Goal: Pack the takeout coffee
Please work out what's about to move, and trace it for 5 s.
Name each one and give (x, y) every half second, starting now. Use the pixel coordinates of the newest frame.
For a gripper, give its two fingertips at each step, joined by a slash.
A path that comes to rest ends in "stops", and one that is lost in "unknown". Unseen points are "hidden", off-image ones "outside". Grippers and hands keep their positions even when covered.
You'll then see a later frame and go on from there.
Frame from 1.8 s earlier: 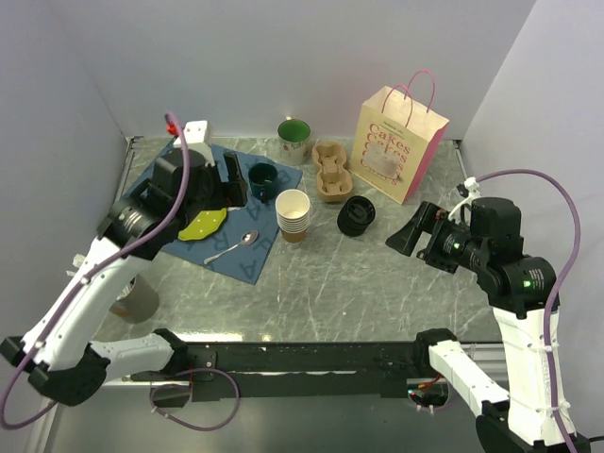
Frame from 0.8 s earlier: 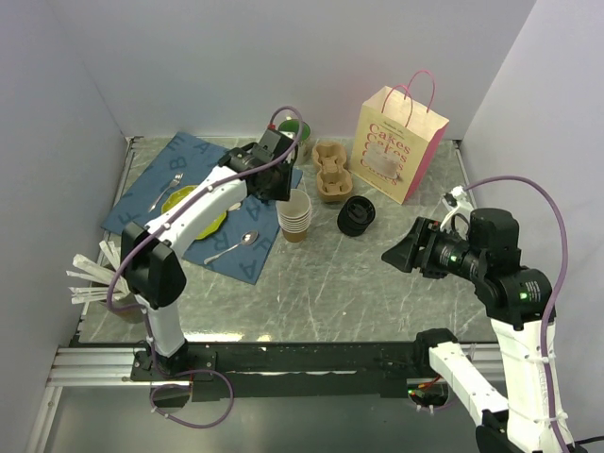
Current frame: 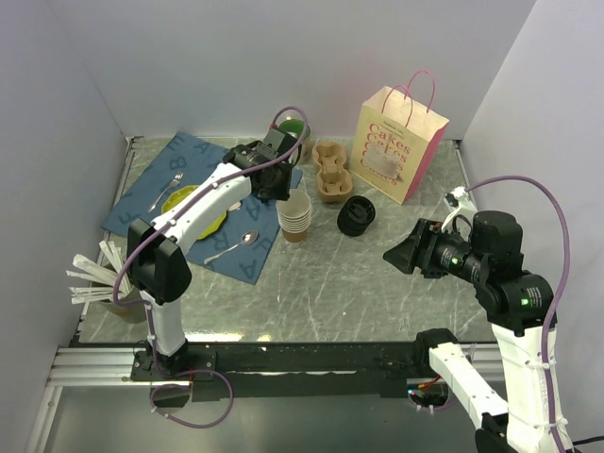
brown paper cup: (293, 208) (295, 208) (300, 198) (304, 189) (313, 210) (312, 264) (305, 282) stops
robot's left gripper: (274, 197)/(283, 198) (279, 200)/(279, 200) (287, 192)/(287, 192) (291, 176)/(291, 176) (288, 195)/(288, 195) (296, 263)/(296, 263) (282, 264)/(300, 268) (268, 223)/(301, 226) (247, 234)/(280, 233) (243, 236)/(277, 233) (240, 235)/(274, 232)
robot's right gripper: (384, 253)/(403, 255) (385, 253)/(403, 255) (385, 253)/(403, 256) (384, 253)/(403, 256) (384, 252)/(402, 256) (380, 255)/(398, 261) (385, 254)/(403, 261) (385, 223)/(400, 229) (372, 208)/(385, 213) (372, 208)/(378, 210) (375, 207)/(376, 208)

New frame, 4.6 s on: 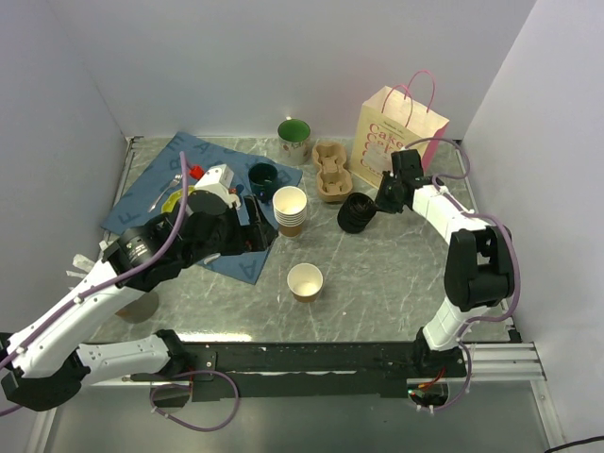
black cup lid: (360, 207) (359, 207) (359, 207) (358, 206) (358, 202) (354, 205) (344, 222) (341, 232) (339, 237) (334, 213) (330, 193)
robot's left gripper: (242, 235)/(276, 232) (239, 235)/(273, 232) (237, 235)/(271, 232) (235, 234)/(269, 231) (233, 231)/(268, 228) (265, 212)/(297, 210) (298, 207)/(325, 208) (313, 216)/(333, 217) (323, 230)/(324, 230) (329, 226)/(329, 226) (330, 194)/(330, 194)
robot's right gripper: (374, 207)/(377, 209) (373, 208)/(378, 210) (373, 209)/(376, 210) (373, 210)/(374, 210) (375, 207)/(375, 207) (365, 205)/(366, 205) (362, 220)/(363, 220) (358, 229)/(359, 229) (358, 228)/(359, 228) (350, 215)/(367, 216) (358, 206)/(367, 206)

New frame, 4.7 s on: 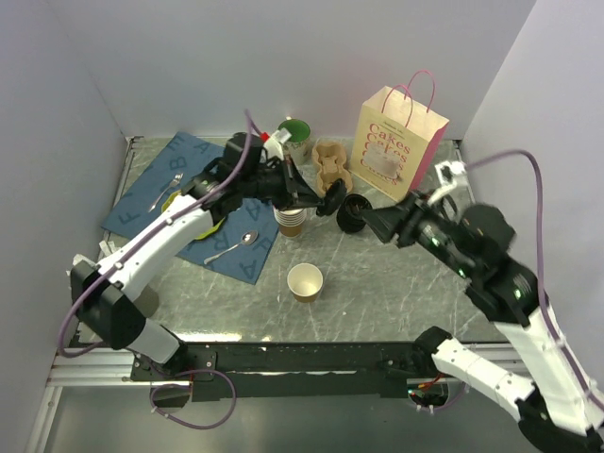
black cup lid: (331, 197) (329, 190) (327, 182) (331, 209) (334, 242) (317, 267) (310, 275) (307, 279) stops
robot's left gripper: (323, 203)/(323, 203) (329, 189)/(329, 189) (329, 185)/(329, 185) (327, 194)/(331, 182) (255, 208)/(279, 197) (244, 263)/(267, 253) (261, 267)/(277, 260) (266, 273)/(280, 267) (267, 275)/(280, 269) (275, 284)/(289, 280) (280, 287)/(293, 283)
robot's right gripper: (360, 211)/(372, 210) (348, 195)/(355, 197) (337, 184)/(341, 187) (337, 186)/(337, 186) (351, 242)/(351, 242) (333, 268)/(333, 268) (319, 272)/(319, 272) (322, 276)/(322, 276) (314, 275)/(323, 274) (311, 275)/(329, 274) (312, 273)/(329, 272)

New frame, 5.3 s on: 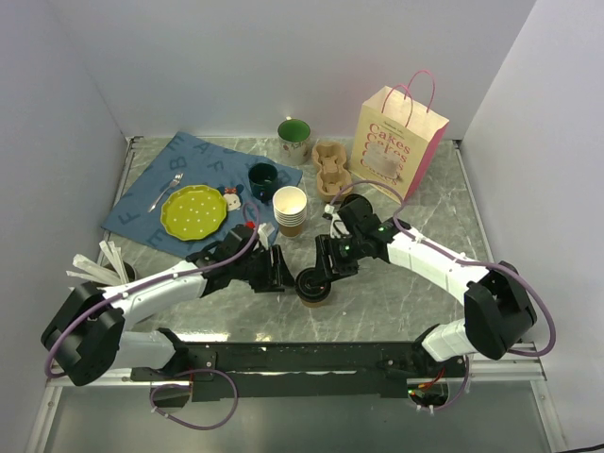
robot's left gripper: (283, 289)/(296, 286) (280, 284)/(298, 280) (294, 283)/(309, 281) stops
robot's right gripper: (314, 281)/(328, 280) (316, 281)/(326, 280) (315, 280)/(326, 280) (319, 272)/(332, 273) (328, 261)/(337, 262) (329, 275)/(333, 275) (328, 275)/(331, 276) (333, 276)/(337, 277) (330, 287)/(333, 288) (328, 288)/(331, 289) (327, 275)/(339, 277)

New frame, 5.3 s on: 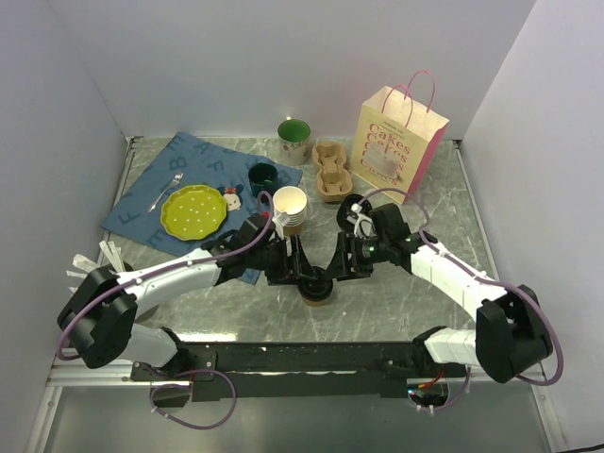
brown paper cup: (315, 287) (313, 287) (312, 286) (312, 286) (312, 286) (312, 286) (318, 285) (324, 284) (339, 280) (415, 258) (436, 257)
black cup lid: (315, 283) (313, 282) (312, 281) (312, 282) (312, 282) (312, 282) (318, 281) (323, 279) (338, 275) (414, 250) (438, 251)
robot's left gripper: (297, 282)/(315, 277) (290, 278)/(307, 276) (286, 281)/(300, 279) (282, 279)/(295, 277) (285, 281)/(294, 279) (284, 282)/(295, 280) (282, 274)/(301, 272) (282, 276)/(301, 274) (279, 271)/(300, 268) (276, 262)/(298, 260) (271, 266)/(293, 265)
robot's right gripper: (324, 276)/(336, 278) (317, 280)/(330, 281) (316, 280)/(327, 280) (315, 280)/(326, 280) (315, 280)/(325, 280) (316, 280)/(324, 280) (315, 269)/(329, 268) (323, 271)/(330, 271) (343, 268)/(350, 269) (427, 243)/(434, 249) (450, 258)/(455, 266)

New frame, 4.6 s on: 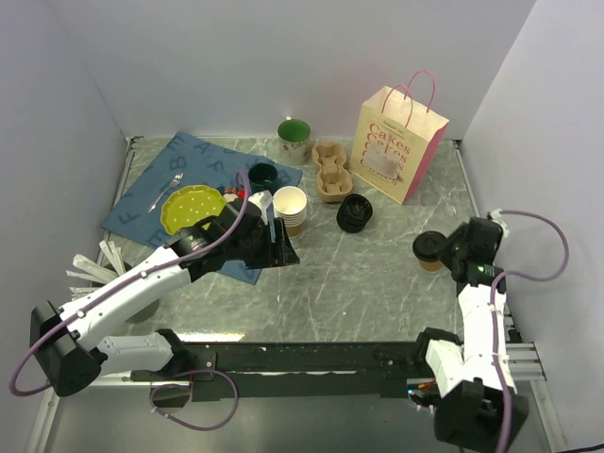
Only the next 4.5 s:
brown paper cup: (430, 253) (438, 259) (442, 262) stops
black cup lid: (429, 245) (440, 252) (445, 256) stops
paper bag with pink handles: (397, 144) (397, 144) (397, 144) (397, 144) (397, 144) (397, 144) (397, 144) (401, 142) (412, 126) (407, 123)
robot's left gripper: (275, 263)/(297, 260) (270, 267)/(293, 266) (266, 259)/(291, 259) (260, 253)/(290, 254) (252, 248)/(283, 251) (252, 239)/(285, 241) (255, 232)/(289, 233) (254, 229)/(288, 231) (248, 224)/(283, 226) (234, 218)/(269, 218)
robot's right gripper: (438, 247)/(445, 254) (452, 259)/(457, 267) (451, 260)/(461, 278) (466, 237)/(478, 256) (432, 161)/(454, 166) (409, 115)/(427, 116) (398, 125)/(413, 124) (404, 129)/(404, 129) (416, 113)/(416, 113) (417, 101)/(417, 101)

